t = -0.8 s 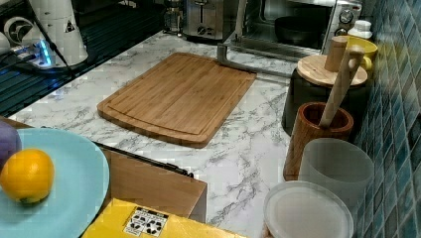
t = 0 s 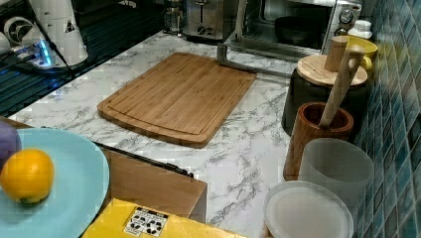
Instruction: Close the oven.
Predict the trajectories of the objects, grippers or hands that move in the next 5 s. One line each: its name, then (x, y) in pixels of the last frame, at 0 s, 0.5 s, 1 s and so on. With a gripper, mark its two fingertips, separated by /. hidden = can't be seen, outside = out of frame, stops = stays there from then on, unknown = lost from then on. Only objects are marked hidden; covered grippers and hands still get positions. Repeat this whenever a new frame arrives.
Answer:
toaster oven door: (269, 55) (269, 55) (269, 55) (269, 55) (269, 55) (269, 55) (269, 55) (269, 55) (269, 55) (269, 52) (273, 43)
robot gripper: outside outside outside outside (236, 72)/(248, 72) (243, 65)/(254, 66) (249, 59)/(260, 59) (251, 61)/(259, 61) (253, 63)/(259, 64) (254, 59)/(260, 60) outside

